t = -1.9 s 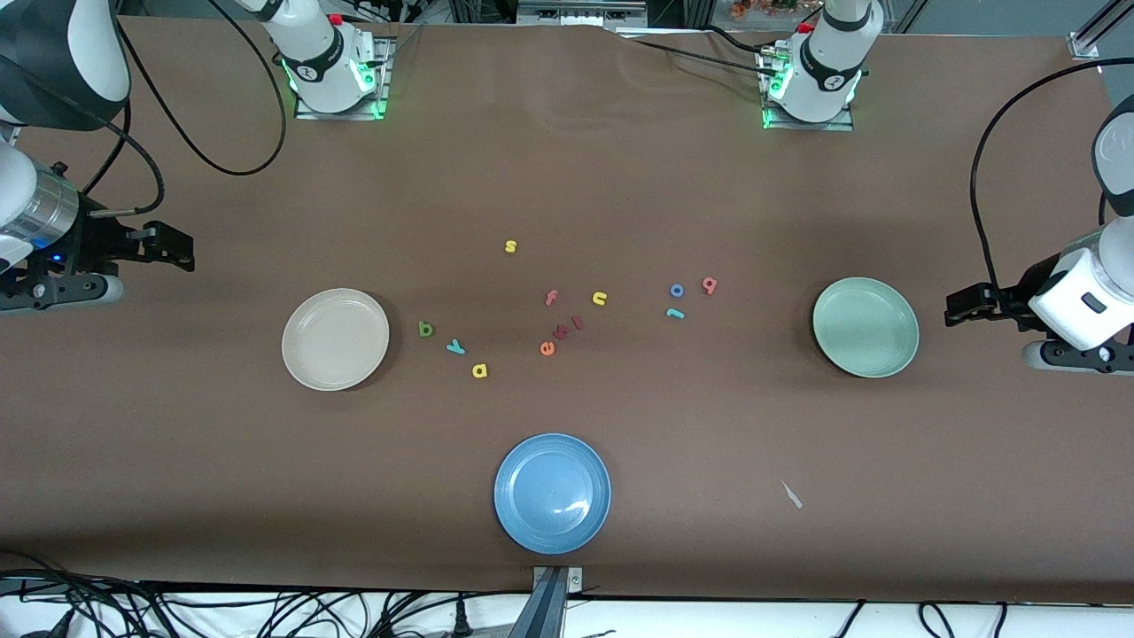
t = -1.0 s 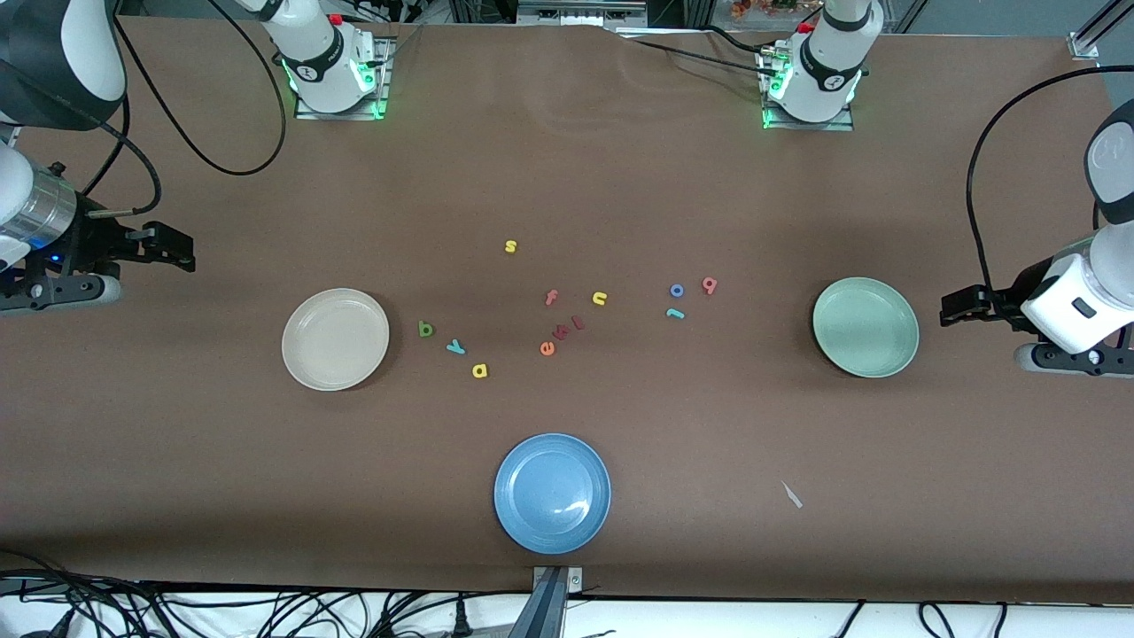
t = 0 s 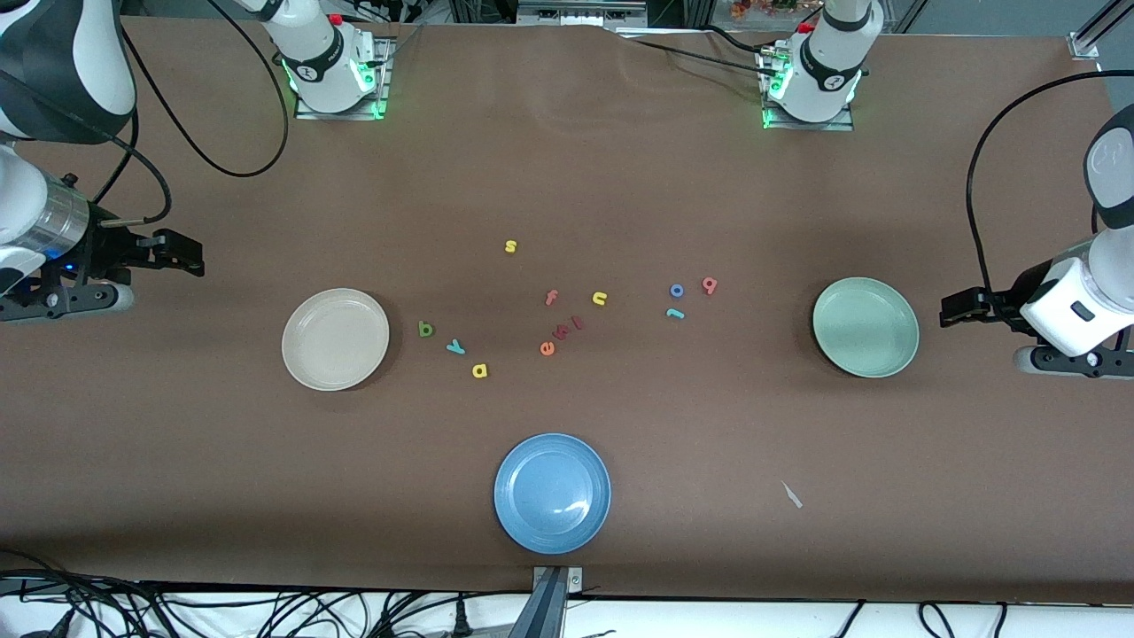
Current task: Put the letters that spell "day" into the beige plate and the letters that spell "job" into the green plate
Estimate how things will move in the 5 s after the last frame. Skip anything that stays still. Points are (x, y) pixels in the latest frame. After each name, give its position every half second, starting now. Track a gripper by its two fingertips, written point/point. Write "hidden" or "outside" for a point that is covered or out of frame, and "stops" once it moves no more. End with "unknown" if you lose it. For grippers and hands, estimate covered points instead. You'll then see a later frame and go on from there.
robot's left gripper: (945, 320)/(1011, 324) (944, 320)/(1010, 325) (942, 321)/(1008, 325) (942, 321)/(1007, 325) (940, 322)/(1005, 326) (940, 322)/(1005, 326) (939, 322)/(1004, 326) (912, 317)/(973, 322) (789, 299)/(843, 293) (713, 296)/(757, 283) (700, 296)/(741, 282)
robot's right gripper: (134, 279)/(200, 271) (134, 279)/(200, 271) (134, 279)/(200, 271) (134, 279)/(201, 271) (135, 279)/(201, 271) (135, 279)/(201, 271) (135, 279)/(201, 271) (135, 279)/(201, 271) (142, 280)/(208, 271) (170, 287)/(234, 275) (237, 308)/(294, 292)

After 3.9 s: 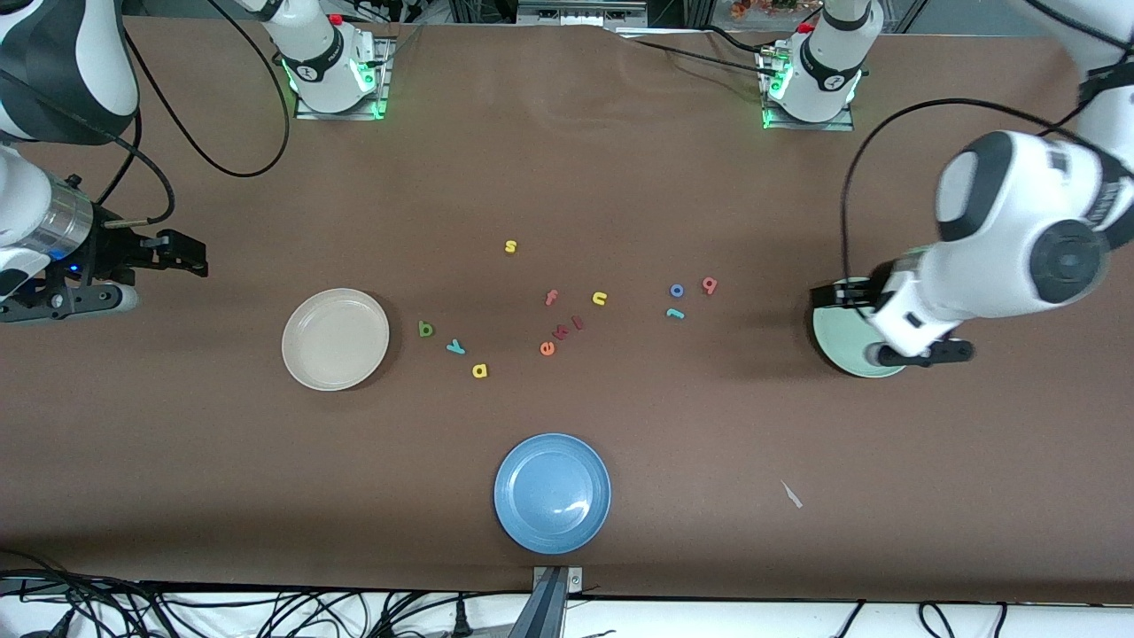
robot's left gripper: (817, 301)/(873, 298) (722, 297)/(767, 285) (701, 296)/(742, 281) (698, 296)/(736, 281) (694, 300)/(728, 284) (693, 292)/(725, 276) (699, 289)/(717, 280) (728, 291)/(740, 285) (848, 296)/(863, 292) (889, 326)/(904, 324) (877, 332)/(913, 327)
robot's right gripper: (138, 280)/(204, 271) (164, 284)/(229, 272) (217, 303)/(275, 288) (329, 336)/(380, 314) (387, 353)/(431, 332) (398, 344)/(438, 326) (408, 339)/(443, 323) (417, 336)/(449, 322) (421, 336)/(444, 326) (426, 334)/(440, 328) (405, 328)/(418, 322)

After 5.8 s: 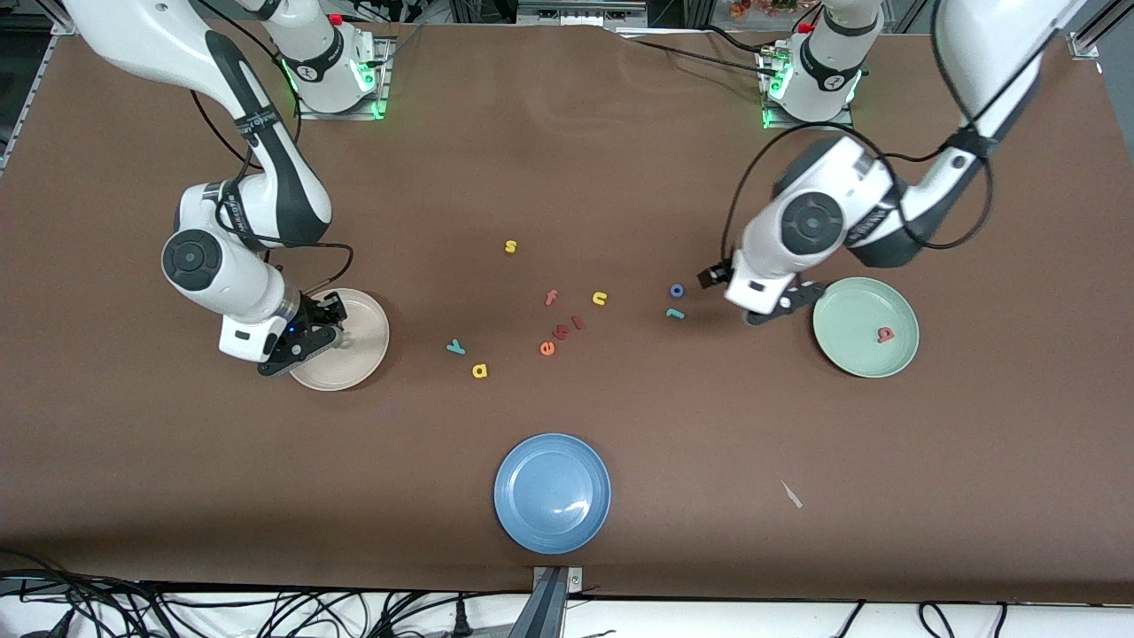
teal letter y: (455, 346) (455, 346) hidden hidden hidden hidden hidden hidden hidden hidden (363, 351)
blue letter o: (675, 289) (675, 289) hidden hidden hidden hidden hidden hidden hidden hidden (866, 307)
robot's left gripper: (710, 279)/(755, 259) (664, 286)/(703, 267) (663, 293)/(699, 273) (665, 297)/(699, 278) (671, 294)/(689, 283) (671, 297)/(686, 288) (674, 296)/(683, 290) (733, 307)/(744, 301) (851, 306)/(864, 302) (860, 309)/(883, 303) (777, 312)/(818, 288)
robot's right gripper: (314, 341)/(339, 328) (380, 335)/(411, 320) (424, 352)/(454, 336) (439, 357)/(468, 343) (442, 353)/(470, 341) (448, 351)/(469, 342) (452, 350)/(465, 344) (438, 354)/(450, 348) (370, 360)/(382, 353) (339, 356)/(351, 350) (333, 355)/(365, 338)

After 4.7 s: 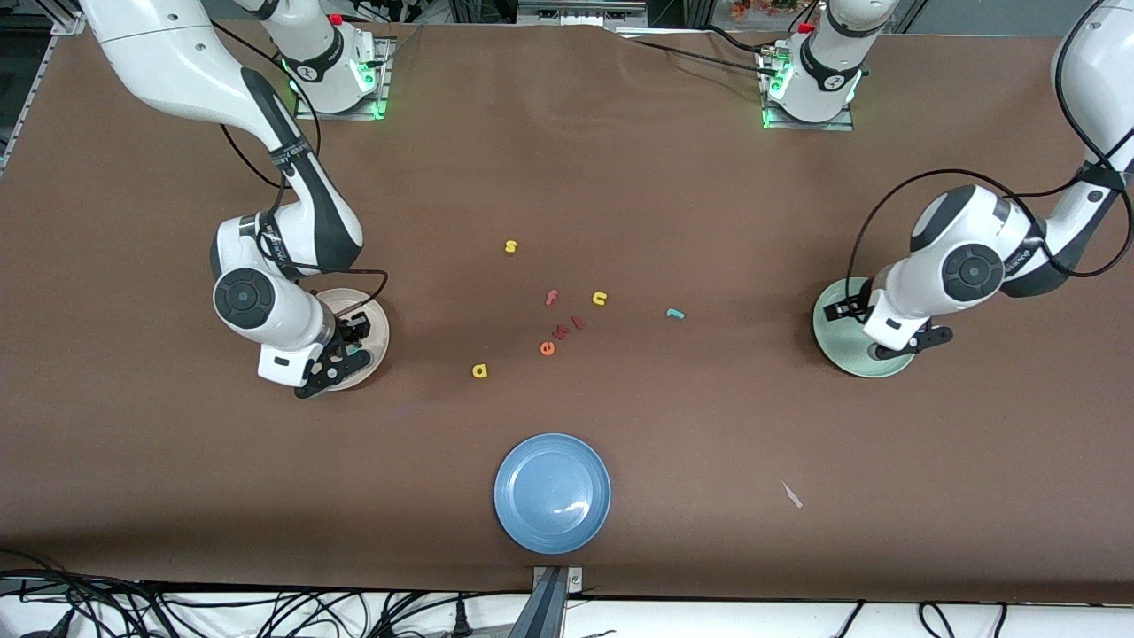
yellow letter a: (480, 370) (480, 370) (480, 370) (480, 370) hidden hidden hidden hidden (364, 316) stops
teal letter j: (675, 314) (675, 314) (675, 314) hidden hidden hidden hidden hidden hidden (840, 312) (840, 312)
robot's left gripper: (832, 312)/(868, 301) (726, 310)/(762, 280) (677, 327)/(698, 292) (667, 327)/(685, 294) (664, 326)/(677, 303) (668, 321)/(672, 315) (699, 316)/(703, 312) (822, 298)/(828, 295) (848, 310)/(857, 306) (841, 326)/(883, 310) (892, 327)/(952, 314)
robot's right gripper: (341, 352)/(357, 343) (343, 354)/(377, 337) (415, 370)/(449, 355) (459, 372)/(494, 363) (463, 378)/(496, 370) (470, 378)/(489, 374) (429, 382)/(443, 378) (332, 336)/(346, 332) (321, 307)/(358, 295) (292, 312)/(341, 300) (251, 291)/(305, 281)

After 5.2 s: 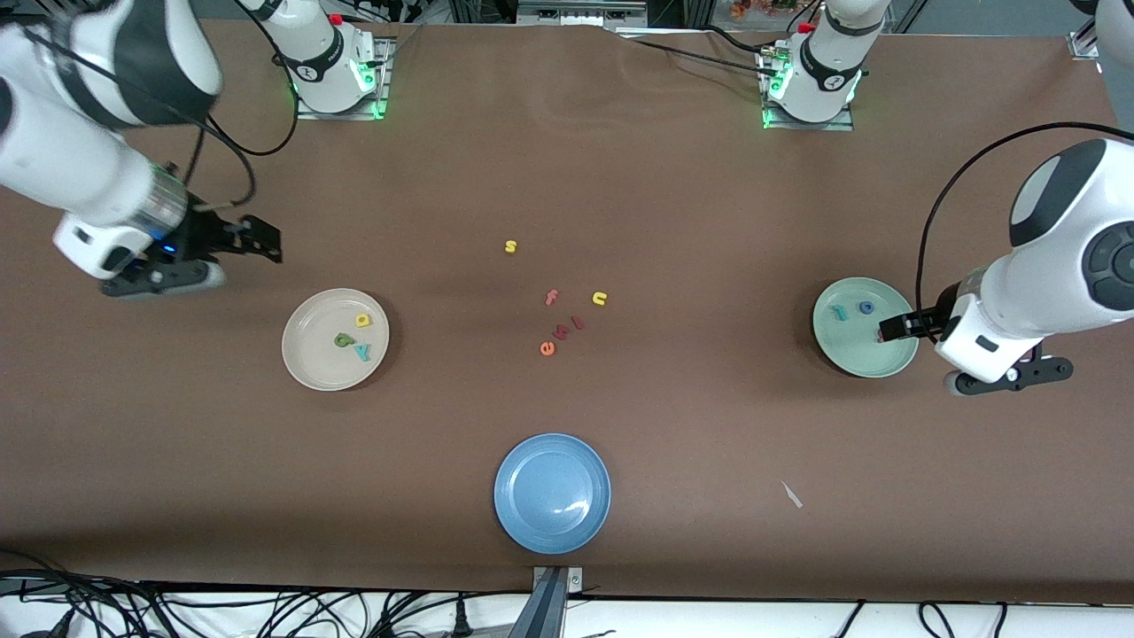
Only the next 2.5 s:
robot's left gripper: (891, 332)/(954, 320) (915, 339)/(987, 344) (919, 331)/(981, 336) (917, 349)/(977, 350) (916, 324)/(979, 330) (924, 326)/(989, 332)
robot's right gripper: (222, 269)/(279, 260) (126, 219)/(195, 211) (130, 226)/(199, 219) stops

